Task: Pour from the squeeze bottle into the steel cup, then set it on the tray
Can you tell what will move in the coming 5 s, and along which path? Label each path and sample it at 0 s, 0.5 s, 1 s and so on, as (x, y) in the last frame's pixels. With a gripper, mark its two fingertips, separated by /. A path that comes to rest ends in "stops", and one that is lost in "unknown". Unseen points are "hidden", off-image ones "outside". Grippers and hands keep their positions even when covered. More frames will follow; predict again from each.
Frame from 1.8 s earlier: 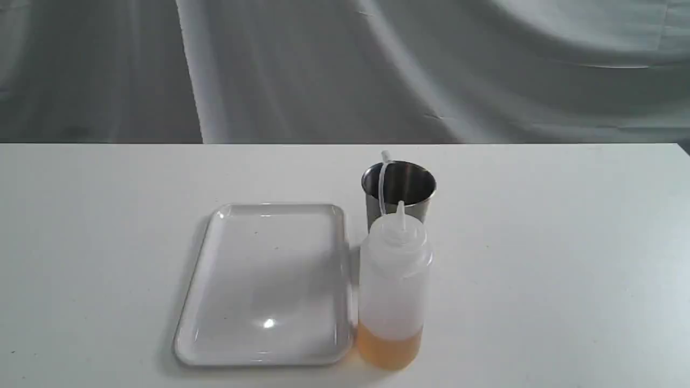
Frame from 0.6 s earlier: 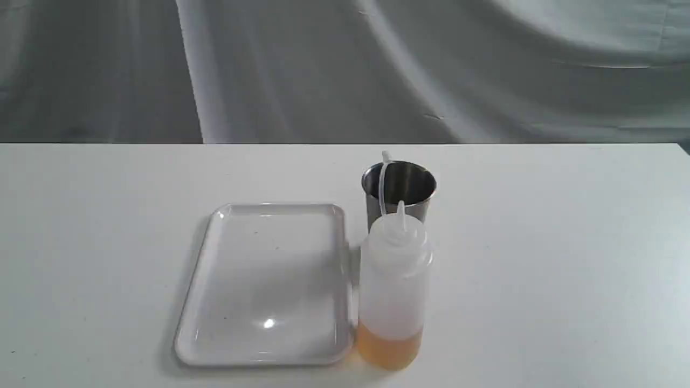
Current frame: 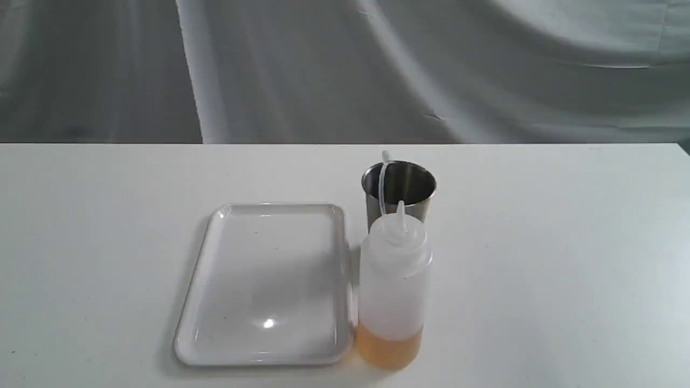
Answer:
translucent squeeze bottle with amber liquid: (394, 289) (394, 289) (394, 289) (394, 289) (394, 289) (394, 289) (394, 289) (394, 289) (394, 289) (393, 282) (392, 272)
robot's right gripper: outside outside (564, 191)/(564, 191) (446, 322)/(446, 322) (447, 351)/(447, 351) (442, 357)/(456, 347) (408, 377)/(487, 329) (407, 358)/(489, 317) (368, 334)/(447, 300) (346, 312)/(423, 285) (349, 312)/(423, 287)

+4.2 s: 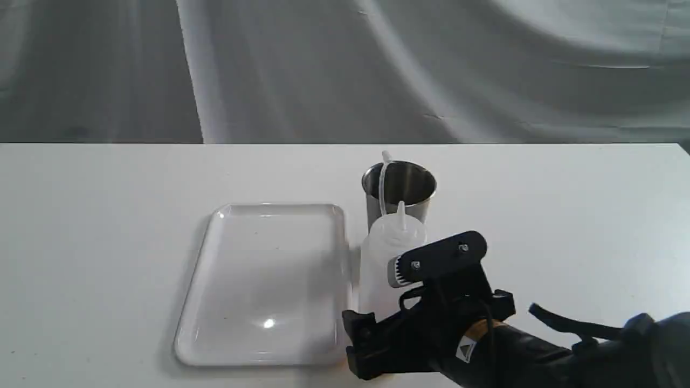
translucent squeeze bottle with amber liquid: (394, 289) (392, 278) (391, 267) (401, 249) (454, 200) (507, 150) (549, 110) (540, 109) (526, 130) (533, 123) (538, 104)
robot's right gripper: (353, 322)/(431, 292) (347, 311)/(425, 285) (359, 310)/(415, 291) (365, 274)/(424, 257) (524, 216)/(588, 199) (596, 148)/(666, 114) (527, 145)/(576, 96) (517, 138)/(556, 83) (498, 182)/(517, 124) (542, 158)/(555, 97) (545, 138)/(548, 77)

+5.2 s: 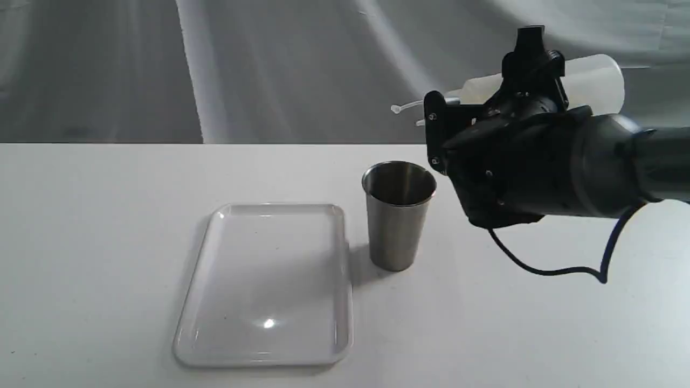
translucent squeeze bottle with amber liquid: (535, 98) (534, 98) (531, 99) (525, 103) (527, 103) (528, 102) (526, 102) (520, 101) (513, 101) (512, 106) (524, 104)
robot's right gripper: (541, 125)/(543, 64) (541, 125)/(543, 64) (539, 125)/(540, 64) (534, 126)/(523, 67) (541, 124)/(522, 67) (544, 123)/(520, 68) (544, 123)/(520, 68) (540, 124)/(528, 65) (514, 127)/(532, 69) (496, 138)/(531, 88) (488, 117)/(547, 86)

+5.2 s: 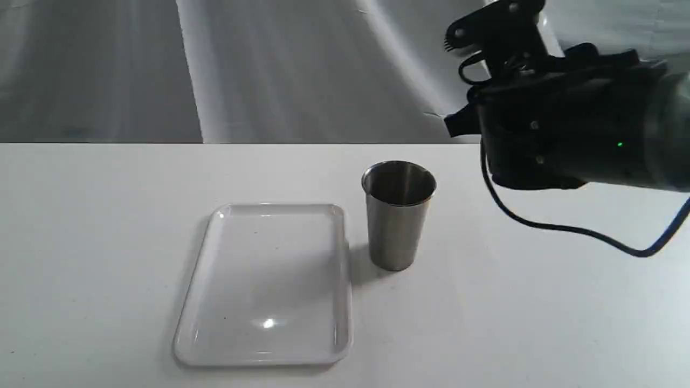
translucent squeeze bottle with amber liquid: (543, 83) (591, 38) (561, 38) (474, 47) (388, 56) (314, 108) (256, 158) (261, 196) (266, 222) (268, 226) (269, 228)
robot's right gripper: (510, 93)/(577, 69) (553, 32)/(636, 16) (525, 23)/(603, 20) (445, 9)/outside (353, 68)/(411, 51) (262, 115)/(318, 93) (221, 188)/(272, 164) (236, 227)/(284, 203) (241, 243)/(288, 220) (244, 249)/(291, 225) (244, 249)/(292, 225)

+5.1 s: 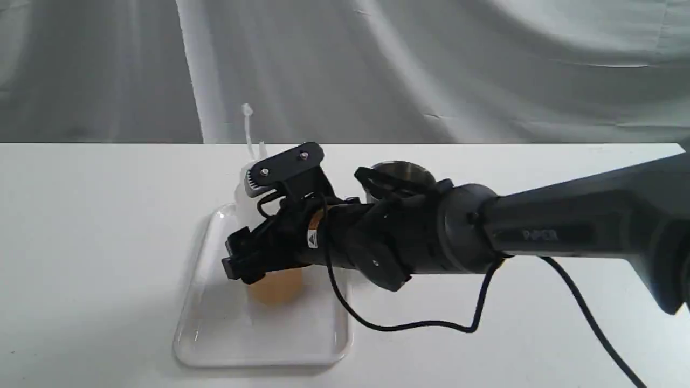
robot's right gripper: (238, 249)/(295, 222) (220, 205)/(294, 174) (230, 87)/(319, 56) (382, 78)/(410, 67) (450, 102)/(450, 102) (488, 180)/(488, 180) outside outside outside outside outside

